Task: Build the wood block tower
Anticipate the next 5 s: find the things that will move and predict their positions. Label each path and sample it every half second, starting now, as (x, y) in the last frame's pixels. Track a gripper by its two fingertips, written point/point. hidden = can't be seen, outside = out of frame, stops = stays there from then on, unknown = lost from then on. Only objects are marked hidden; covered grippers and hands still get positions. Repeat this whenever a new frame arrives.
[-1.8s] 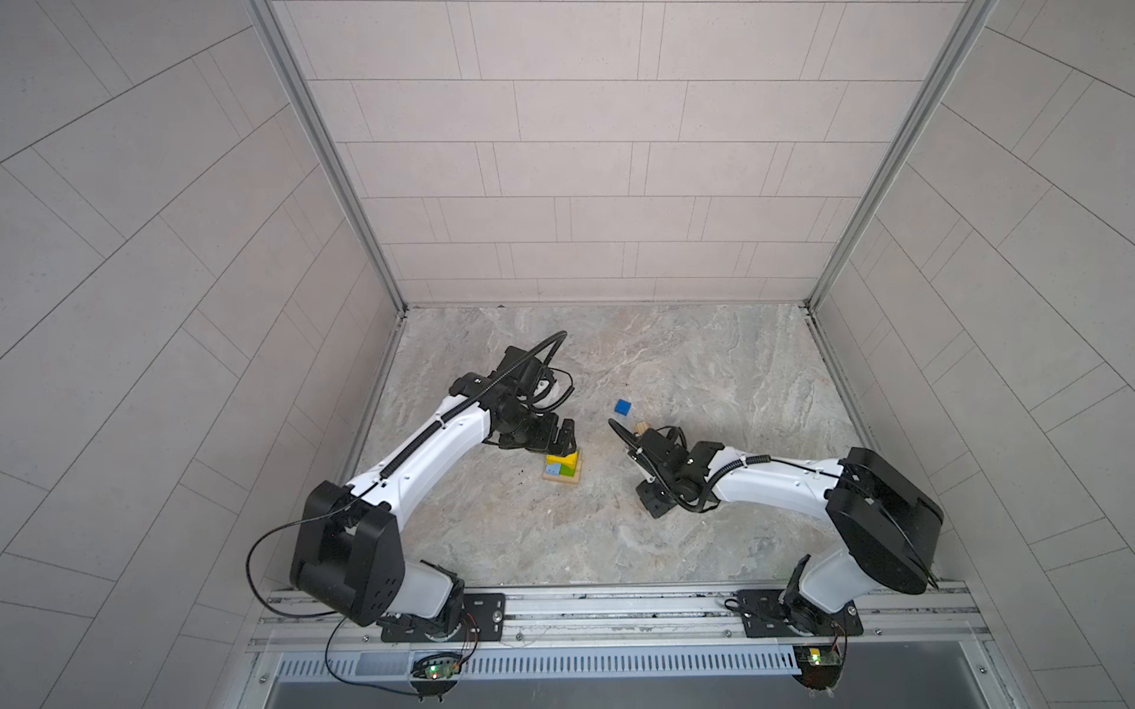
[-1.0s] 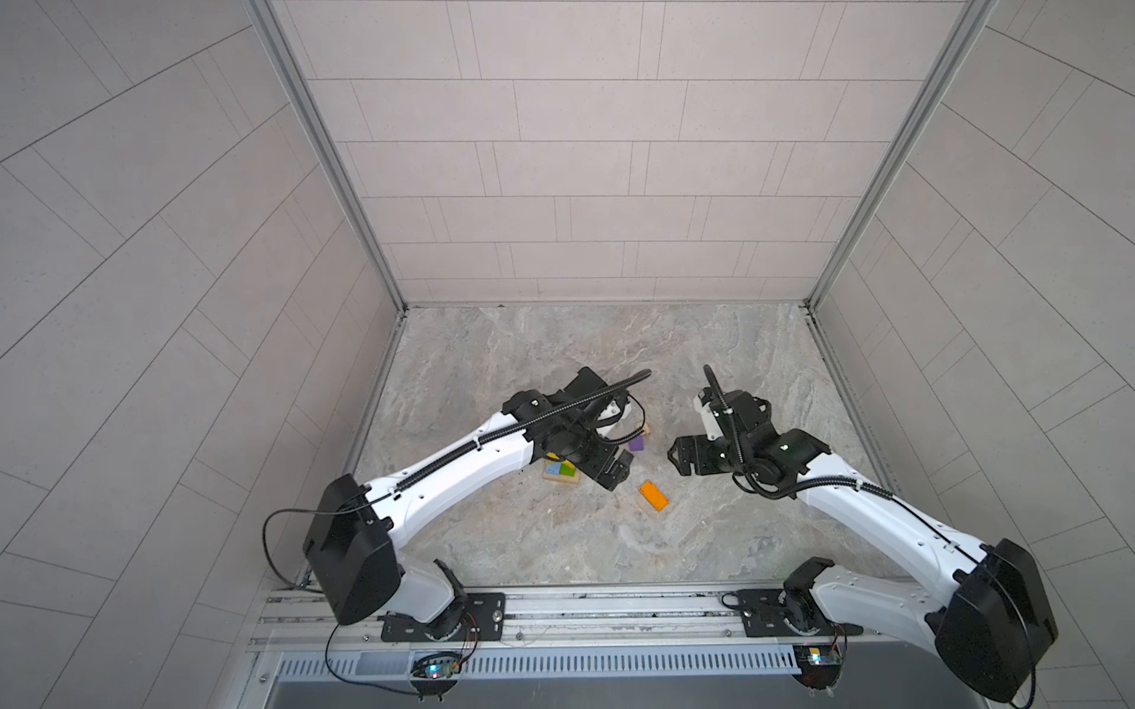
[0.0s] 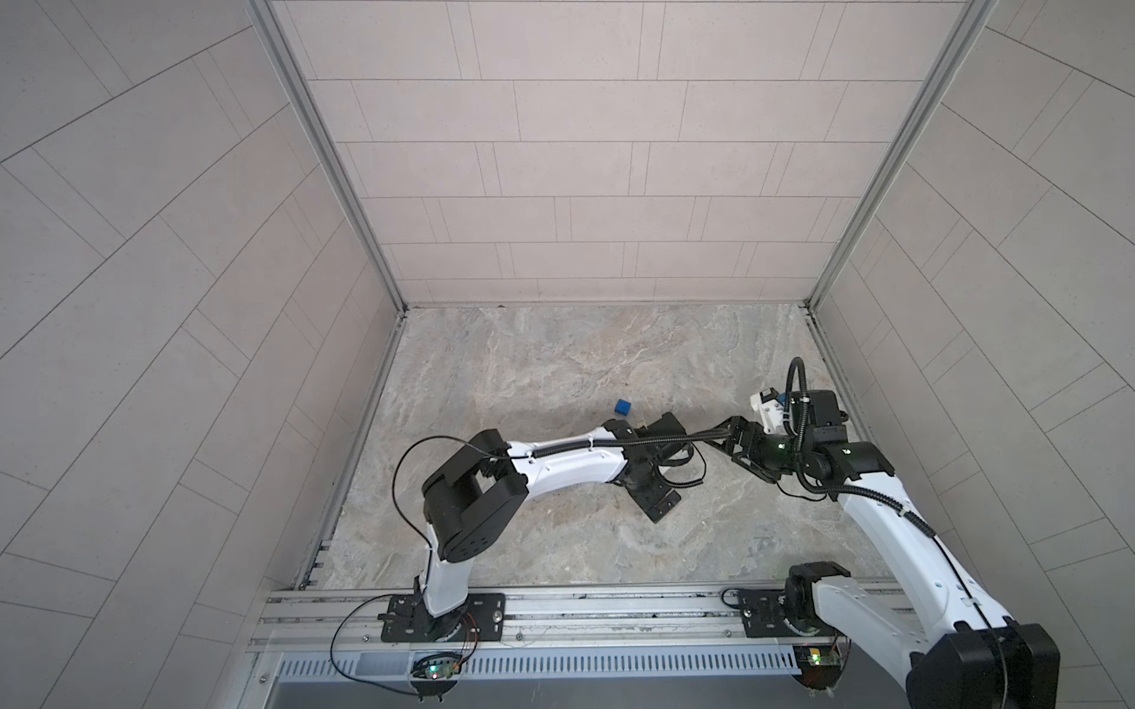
left gripper: (654, 514)/(674, 491) (652, 511)/(673, 490) (650, 506)/(667, 490) (647, 500)/(659, 488) (636, 488)/(648, 475) (598, 455)/(607, 441) (571, 450)/(577, 434) (563, 456)/(568, 440) stops
right gripper: (729, 457)/(706, 441) (734, 461)/(706, 443) (736, 463)/(706, 443) (736, 462)/(707, 443) (733, 461)/(705, 442) (710, 459)/(683, 444) (696, 463)/(669, 448) stops

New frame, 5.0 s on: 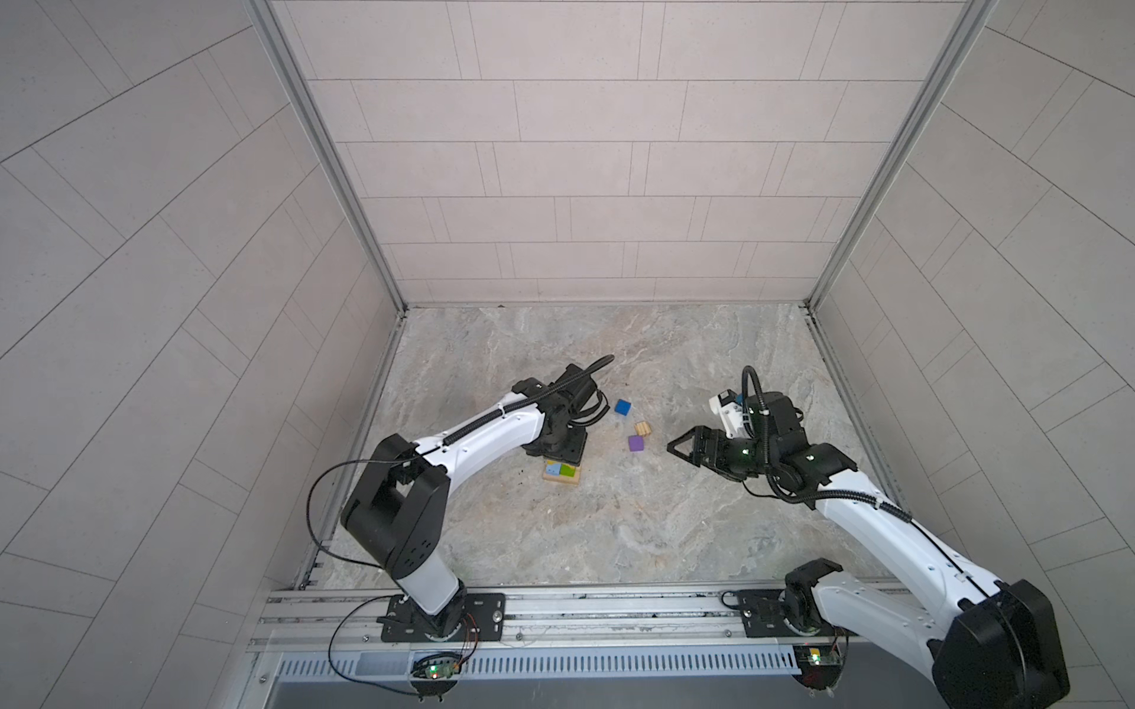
left gripper: (560, 461)/(564, 445) (560, 461)/(564, 445) (560, 461)/(564, 445) (560, 461)/(564, 445) (560, 462)/(564, 446) (560, 463)/(564, 447) (560, 463)/(564, 446) (560, 463)/(564, 445) (578, 458)/(584, 432) (566, 450)/(572, 422) (548, 461)/(553, 429)
right gripper: (693, 464)/(667, 448) (693, 464)/(667, 448) (693, 464)/(667, 448) (693, 464)/(667, 448) (693, 464)/(667, 448) (693, 464)/(667, 448) (693, 464)/(667, 448) (693, 464)/(667, 448) (689, 467)/(664, 451) (670, 463)/(654, 443) (642, 452)/(637, 427)

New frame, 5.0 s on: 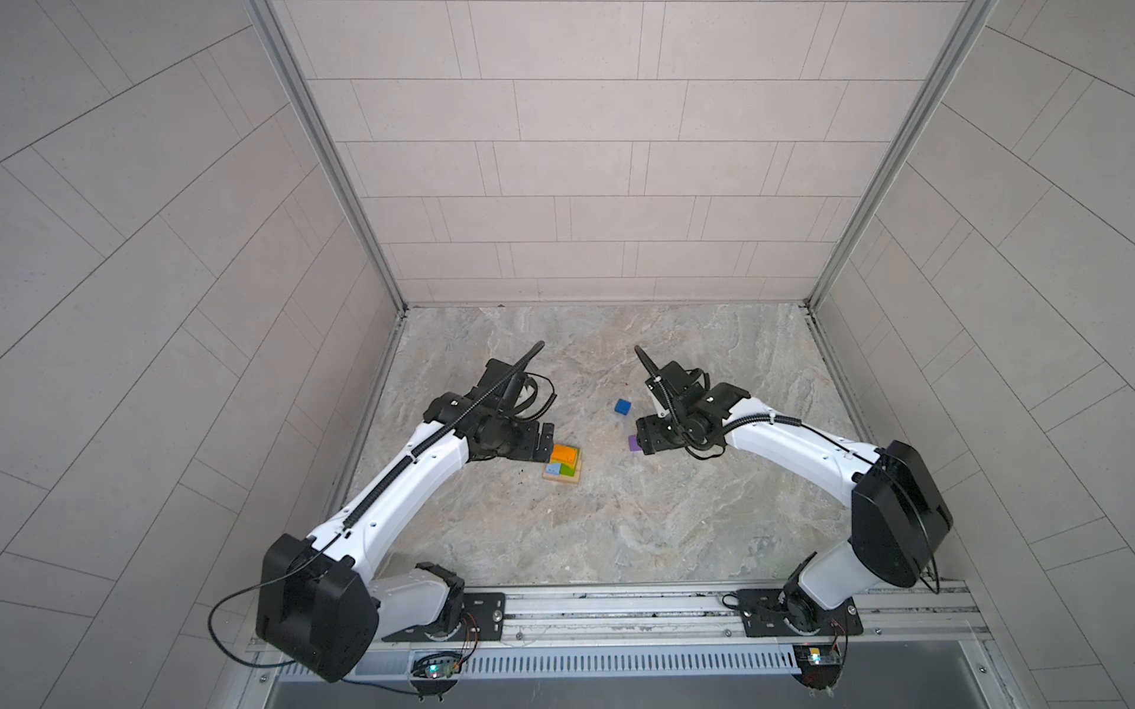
left gripper: (548, 461)/(553, 429) (543, 452)/(553, 430) (542, 446)/(554, 430) (543, 444)/(555, 428) (543, 443)/(555, 427) (541, 442)/(554, 426) (537, 439)/(550, 425) (503, 436)/(534, 417) (485, 439)/(517, 413) stops
right gripper: (642, 452)/(637, 427) (637, 455)/(630, 430) (635, 454)/(628, 431) (635, 453)/(629, 432) (635, 451)/(631, 435) (635, 450)/(631, 436) (622, 442)/(616, 429) (596, 451)/(588, 439) (572, 461)/(565, 448) (562, 465)/(558, 452) (560, 468)/(558, 453)

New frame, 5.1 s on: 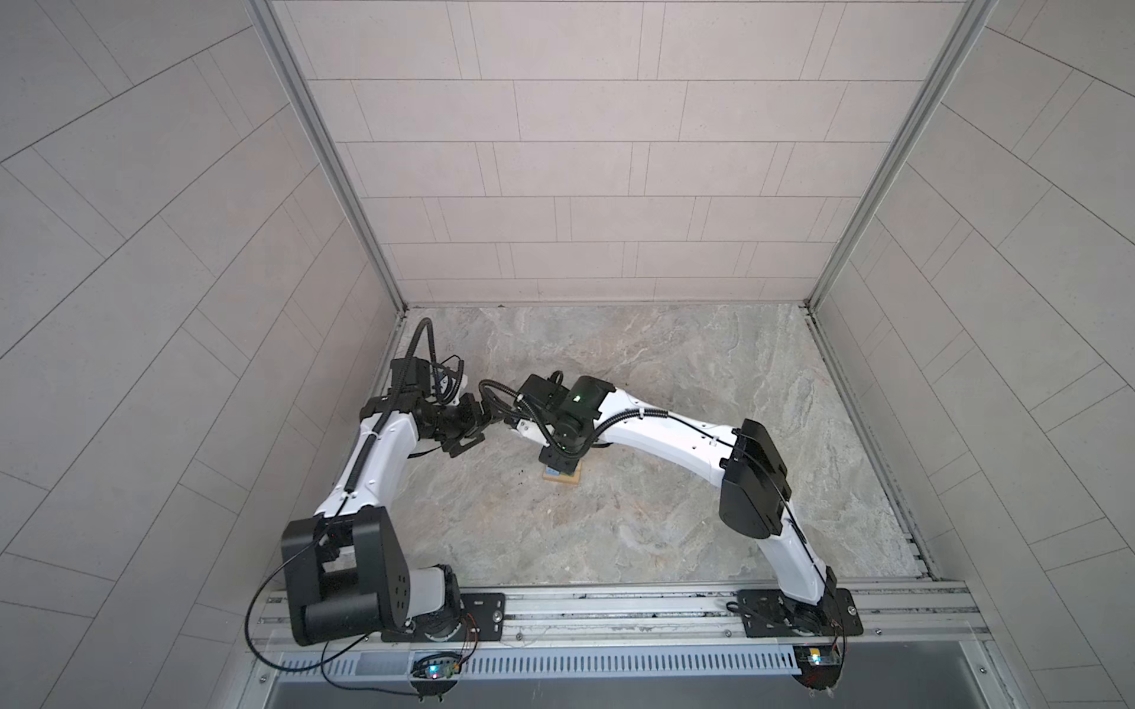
right gripper: (560, 468)/(559, 454) (560, 465)/(560, 451) (560, 462)/(562, 448) (560, 460)/(563, 446) (560, 458)/(563, 444) (560, 457)/(564, 443) (560, 457)/(564, 443) (560, 457)/(564, 443) (560, 459)/(564, 441) (562, 456)/(565, 433) (567, 444)/(567, 421)

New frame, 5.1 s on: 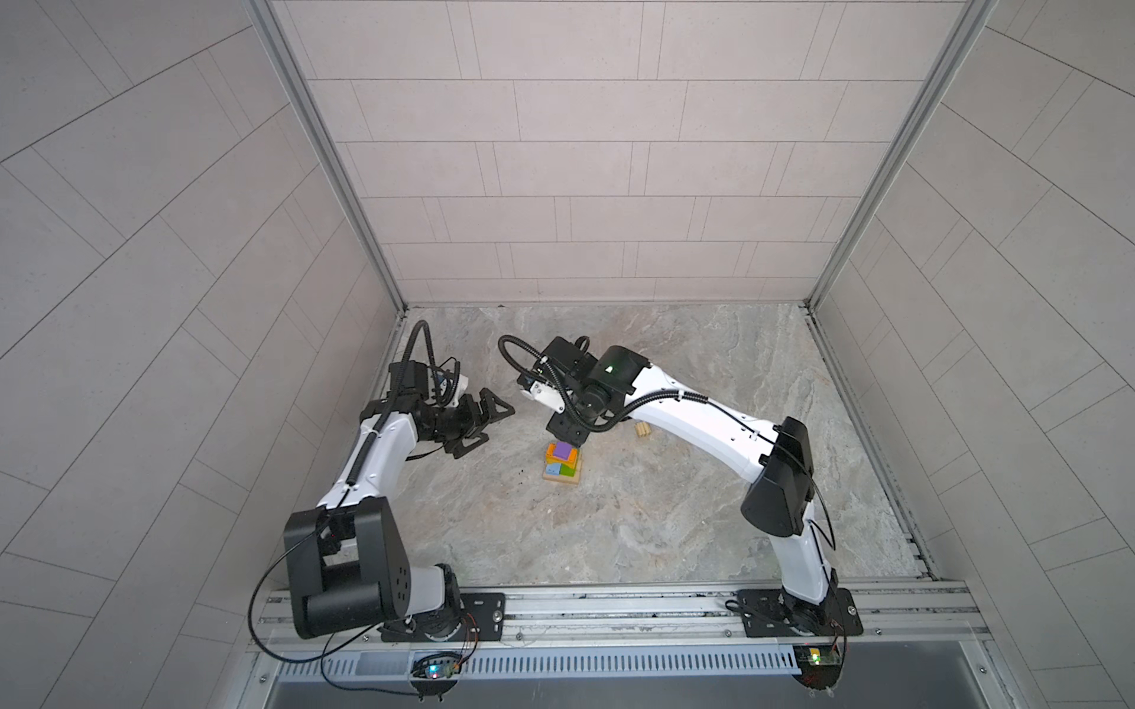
right gripper: (567, 441)/(567, 418) (614, 423)/(607, 401) (644, 418)/(635, 397) (643, 423)/(635, 402) (642, 427)/(635, 408) (642, 431)/(636, 414) (643, 433)/(638, 419) (644, 434)/(640, 422) (644, 434)/(640, 422) (626, 432)/(621, 421) (608, 431)/(601, 420)

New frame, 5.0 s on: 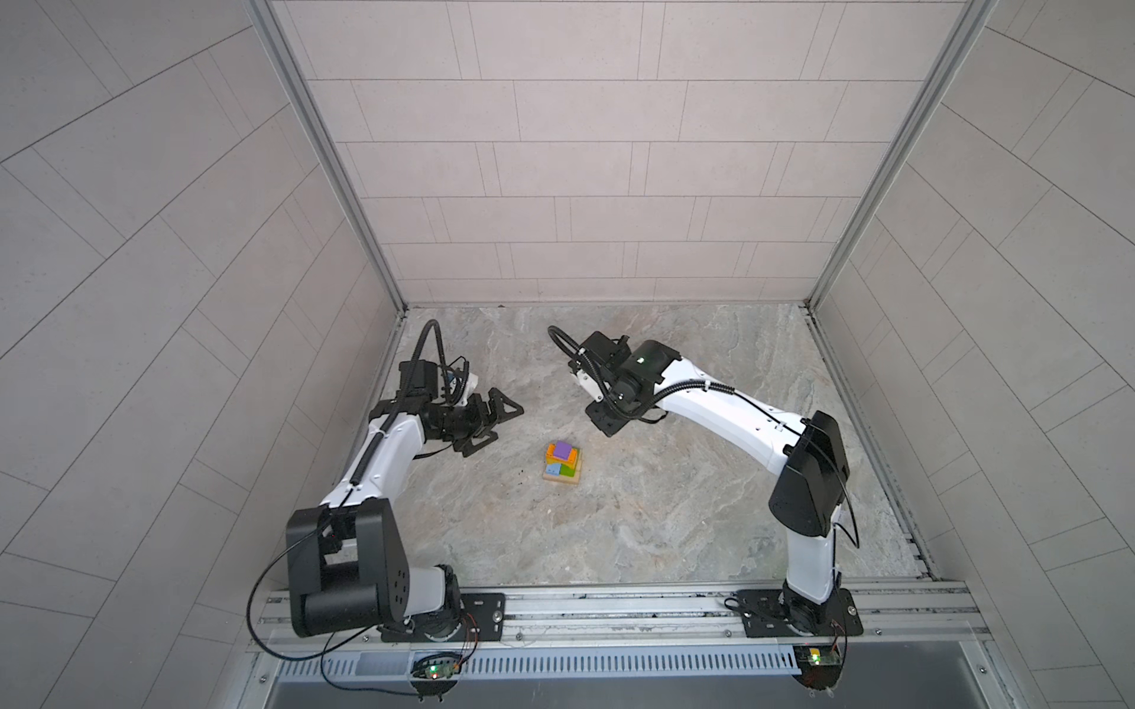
left gripper: (498, 436)/(525, 411) (498, 436)/(525, 411) (499, 436)/(525, 411) (500, 436)/(525, 412) (496, 439)/(521, 414) (483, 447)/(512, 419) (476, 451)/(507, 422) stops
right gripper: (608, 431)/(601, 420) (585, 442)/(579, 432) (566, 453)/(563, 442) stops

